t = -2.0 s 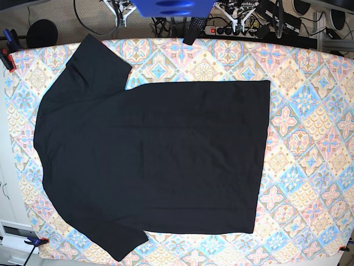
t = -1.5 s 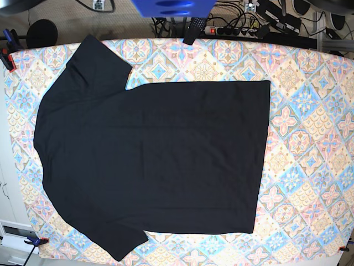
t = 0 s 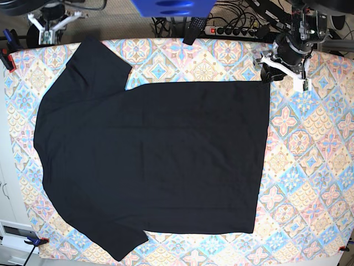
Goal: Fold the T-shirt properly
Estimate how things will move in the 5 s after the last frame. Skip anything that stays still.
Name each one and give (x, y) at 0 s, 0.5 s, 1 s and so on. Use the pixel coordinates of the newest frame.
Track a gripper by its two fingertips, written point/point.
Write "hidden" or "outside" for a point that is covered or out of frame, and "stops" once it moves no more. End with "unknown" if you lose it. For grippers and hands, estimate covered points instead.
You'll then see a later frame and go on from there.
black T-shirt: (149, 152) (149, 152) (149, 152) (149, 151) (149, 151) (149, 151) (149, 151) (149, 151) (152, 139) (154, 121) (156, 130)
robot's left gripper: (273, 75)/(263, 76) (271, 78)/(263, 83) (259, 89)/(252, 95) (250, 85)/(250, 86) (250, 83)/(250, 84) (250, 83)/(250, 84) (250, 83)/(250, 83) (250, 83)/(250, 84) (259, 67)/(259, 68) (263, 48)/(262, 49) (272, 74)/(271, 74)
robot's right gripper: (60, 35)/(60, 35) (60, 39)/(60, 39) (60, 44)/(60, 44) (63, 55)/(56, 51) (70, 61)/(61, 56) (81, 51)/(72, 48) (86, 52)/(77, 48) (97, 53)/(92, 51) (77, 41)/(77, 40) (81, 17)/(80, 17) (64, 52)/(63, 51)

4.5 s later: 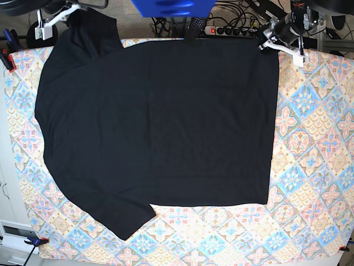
black T-shirt: (154, 121) (156, 130) (157, 149) stops
robot's left gripper: (263, 48)/(262, 49) (272, 74)/(271, 74) (276, 111)/(275, 111) (262, 130)/(262, 131) (268, 123)/(261, 128) (284, 97)/(274, 107) (267, 106)/(260, 115) (257, 108)/(256, 109) (257, 107)/(257, 108) (264, 105)/(263, 105) (268, 102)/(267, 102)
robot's right gripper: (81, 17)/(80, 17) (64, 52)/(63, 51) (65, 104)/(65, 104) (75, 118)/(74, 118) (79, 128)/(72, 126) (68, 98)/(61, 96) (72, 86)/(65, 83) (78, 96)/(70, 91) (69, 85)/(62, 79) (69, 92)/(63, 85) (68, 97)/(62, 90)

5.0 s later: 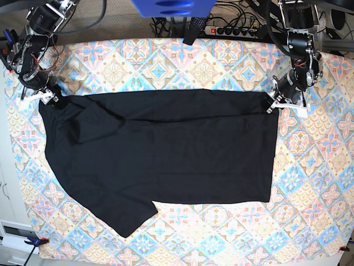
black T-shirt: (156, 149) (155, 140) (155, 129) (155, 115) (154, 103) stops
robot's left gripper: (268, 102)/(267, 103) (270, 99)/(269, 100) (271, 75)/(270, 75) (275, 61)/(274, 61) (303, 54)/(290, 64) (308, 112)/(296, 123) (298, 135)/(284, 146) (280, 141)/(264, 149) (265, 140)/(264, 140) (263, 126)/(263, 126) (263, 122)/(262, 122)
robot's right gripper: (69, 96)/(62, 89) (61, 91)/(60, 90) (56, 56)/(55, 55) (57, 44)/(54, 42) (34, 49)/(27, 43) (28, 67)/(20, 61) (40, 99)/(32, 95) (48, 111)/(39, 107) (50, 114)/(39, 112) (58, 132)/(48, 131) (61, 135)/(48, 135)

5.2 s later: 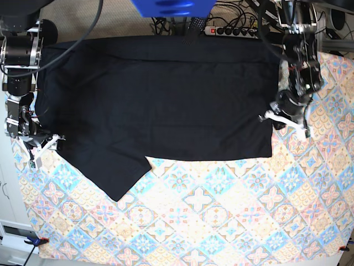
black T-shirt: (154, 103) (154, 103) (154, 103) (154, 103) (153, 102) (153, 101) (153, 100) (151, 93) (149, 82) (148, 76) (147, 72)
robot's left gripper: (278, 125)/(277, 125) (282, 134)/(268, 139) (275, 138)/(261, 143) (260, 137)/(246, 141) (257, 133)/(256, 133) (259, 130)/(258, 130) (259, 131)/(258, 132) (260, 131)/(259, 131) (270, 107)/(269, 107) (271, 87)/(270, 87) (270, 75)/(262, 75)
robot's right gripper: (61, 139)/(49, 139) (60, 137)/(48, 136) (61, 137)/(48, 136) (61, 136)/(48, 136) (59, 138)/(47, 138) (58, 128)/(45, 130) (63, 130)/(61, 130) (57, 132)/(56, 132) (33, 108)/(32, 108) (31, 88)/(30, 89) (36, 77)/(29, 79)

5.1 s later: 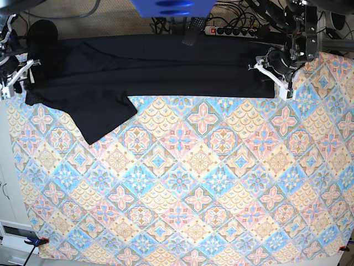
robot's left gripper: (272, 75)/(260, 74) (284, 86)/(264, 87) (284, 92)/(267, 97) (281, 93)/(265, 99) (281, 94)/(265, 99) (281, 94)/(265, 100) (281, 94)/(265, 100) (281, 94)/(265, 100) (282, 94)/(265, 100) (290, 93)/(272, 95) (289, 80)/(272, 80)
robot's right gripper: (30, 80)/(23, 82) (25, 88)/(18, 89) (68, 122)/(55, 130) (78, 116)/(66, 124) (81, 116)/(68, 122) (85, 115)/(78, 118) (82, 109)/(81, 109) (63, 95)/(62, 96) (45, 62)/(44, 62) (32, 58)/(22, 61) (35, 59)/(25, 61)

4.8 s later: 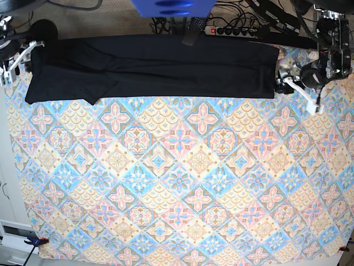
black T-shirt: (152, 68) (152, 68) (153, 68) (168, 71) (205, 76) (193, 74) (181, 72) (174, 71) stops
robot's left gripper: (295, 85)/(277, 85) (279, 68)/(262, 67) (269, 66)/(253, 65) (289, 81)/(287, 81) (323, 100)/(321, 100) (264, 81)/(262, 81) (227, 79)/(225, 79) (243, 91)/(226, 87) (280, 90)/(263, 89) (273, 84)/(255, 81) (273, 84)/(255, 81)
robot's right gripper: (30, 61)/(20, 63) (35, 60)/(24, 62) (35, 60)/(24, 62) (35, 60)/(24, 62) (35, 60)/(24, 62) (35, 60)/(24, 62) (35, 60)/(24, 62) (34, 60)/(24, 62) (48, 66)/(38, 69) (88, 59)/(76, 63) (95, 57)/(78, 63)

